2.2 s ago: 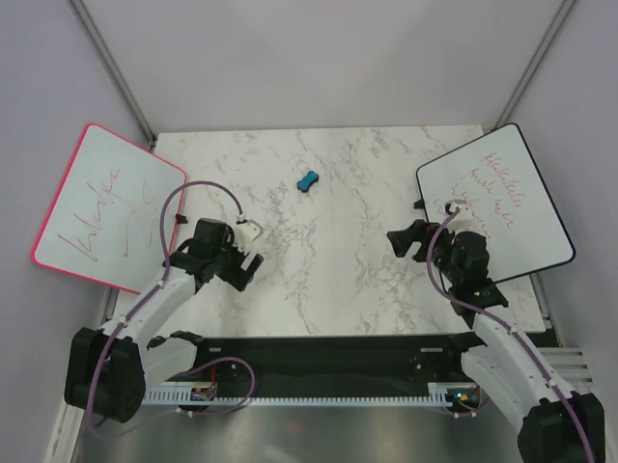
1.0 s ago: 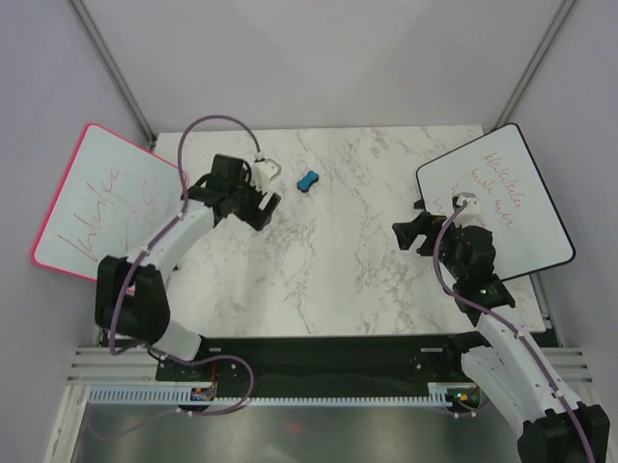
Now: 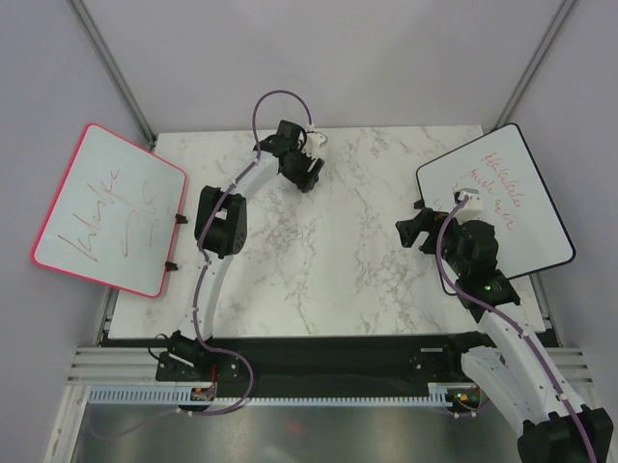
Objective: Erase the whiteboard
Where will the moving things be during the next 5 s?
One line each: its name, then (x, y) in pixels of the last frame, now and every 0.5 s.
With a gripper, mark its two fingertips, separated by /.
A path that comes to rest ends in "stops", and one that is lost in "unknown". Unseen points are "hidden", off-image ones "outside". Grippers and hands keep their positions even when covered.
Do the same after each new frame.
blue bone-shaped eraser: (308, 181) (308, 181) (308, 181) (308, 181) (309, 181) (331, 181) (363, 189) (379, 196) (387, 201) stops
robot's left gripper: (299, 176)/(313, 187) (304, 174)/(318, 185) (304, 174)/(316, 183) (305, 177)/(315, 184) (306, 179)/(313, 184) (329, 183)/(329, 183) (366, 191)/(366, 191) (386, 194)/(386, 194) (388, 202)/(388, 202) stops
robot's right gripper: (397, 223)/(425, 225) (397, 224)/(425, 226) (398, 222)/(427, 223) (401, 220)/(431, 221) (403, 219)/(433, 220) (421, 224)/(452, 233) (443, 212)/(475, 225) (449, 224)/(482, 243) (451, 220)/(474, 244) (521, 236)/(548, 272) (512, 247)/(535, 282)

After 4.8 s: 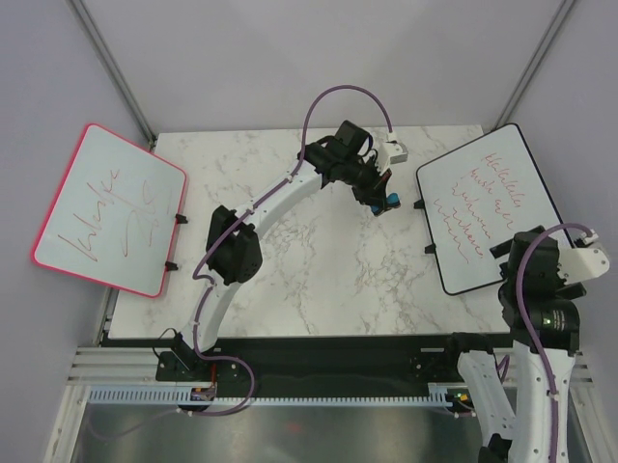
blue bone-shaped eraser: (385, 205) (386, 206) (386, 207) (386, 209) (385, 211) (386, 212) (386, 212) (399, 213) (430, 232) (422, 229) (400, 204)
robot's left gripper: (387, 206)/(387, 206) (387, 208)/(387, 208) (387, 208)/(387, 209) (387, 212)/(387, 213) (386, 213)/(386, 213) (387, 213)/(387, 214) (387, 213)/(387, 214) (401, 210)/(401, 210) (431, 233)/(431, 233) (423, 234)/(423, 234) (390, 189)/(390, 189)
robot's right gripper: (510, 248)/(534, 284) (528, 254)/(549, 290) (515, 253)/(537, 287) (498, 257)/(517, 289) (489, 256)/(506, 287) (483, 249)/(500, 274) (484, 250)/(502, 274) (482, 248)/(500, 271) (487, 248)/(506, 276) (508, 241)/(528, 271) (455, 201)/(487, 204)

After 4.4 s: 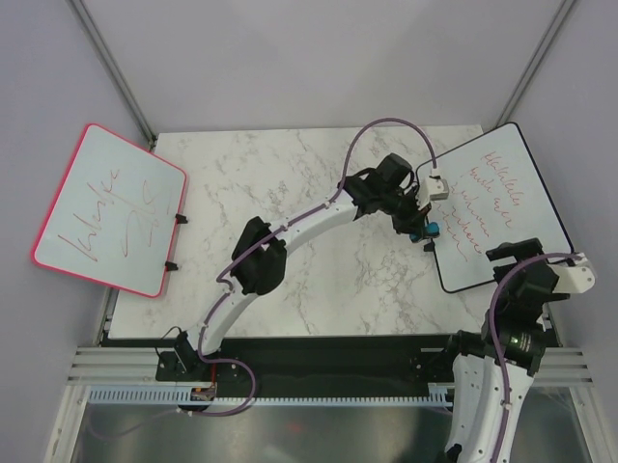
blue bone-shaped eraser: (425, 232) (403, 208) (381, 183) (372, 172) (369, 171) (369, 170) (377, 173) (391, 174) hidden hidden hidden
robot's left gripper: (425, 233)/(425, 234) (397, 197)/(397, 197) (371, 173)/(370, 173) (371, 174)/(371, 174) (370, 173)/(370, 173) (368, 173)/(368, 173) (369, 169)/(370, 184) (375, 176)/(377, 195) (386, 192)/(395, 210) (415, 225)/(419, 249) (420, 238)/(426, 259)
robot's right gripper: (504, 244)/(523, 274) (464, 207)/(498, 215) (398, 189)/(412, 178) (374, 181)/(386, 168) (371, 174)/(377, 166) (369, 172)/(373, 167) (374, 177)/(379, 174) (387, 178)/(393, 177) (457, 163)/(464, 164) (501, 178)/(507, 180) (499, 186)/(505, 187)

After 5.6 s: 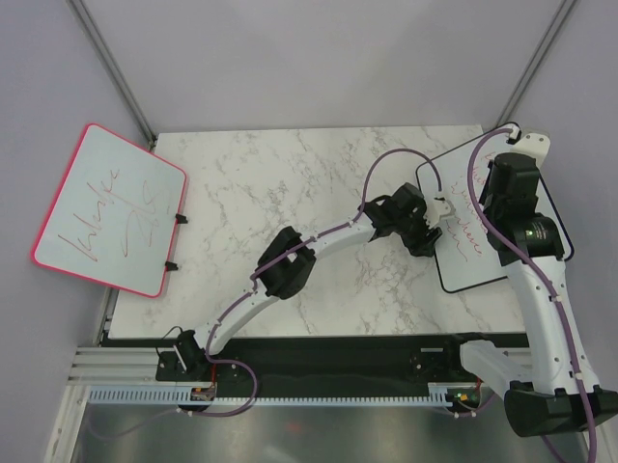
robot's right gripper: (500, 185)/(506, 187) (500, 187)/(505, 189) (503, 193)/(506, 194) (505, 198)/(505, 198) (500, 206)/(500, 206) (501, 207)/(502, 207) (505, 212)/(515, 213) (512, 215)/(512, 215) (500, 218)/(500, 218) (493, 224)/(493, 224) (489, 212)/(495, 213)

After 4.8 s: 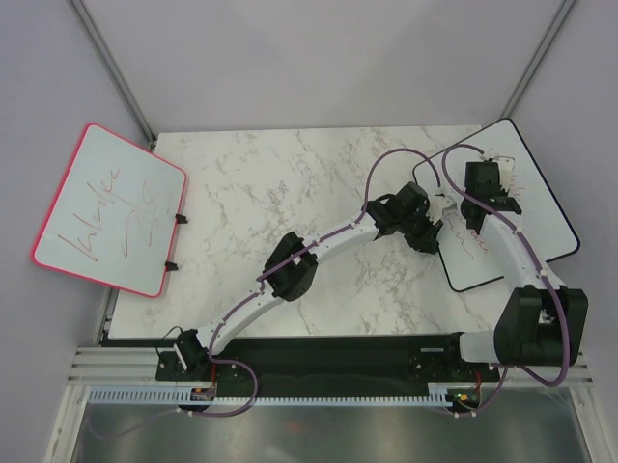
robot's right gripper: (490, 219)/(495, 220) (485, 210)/(495, 212) (484, 202)/(503, 208) (486, 200)/(503, 205) (487, 201)/(505, 206) (498, 204)/(498, 204) (497, 216)/(497, 216) (494, 218)/(494, 218) (426, 242)/(426, 242) (383, 289)/(383, 289) (383, 290)/(401, 293)

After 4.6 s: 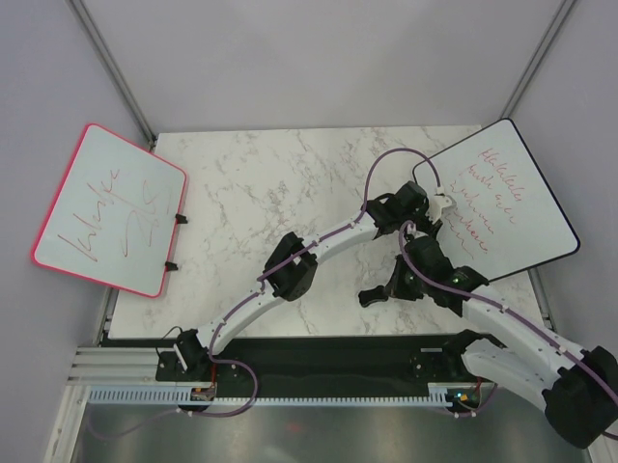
robot's right gripper: (385, 291)/(385, 291) (381, 281)/(400, 283) (381, 276)/(388, 249) (385, 310)/(381, 288) (380, 306)/(378, 283) (382, 308)/(380, 289) (380, 302)/(379, 294) (378, 302)/(377, 294) (402, 224)/(406, 216) (504, 185)/(513, 184) (506, 211)/(513, 210)

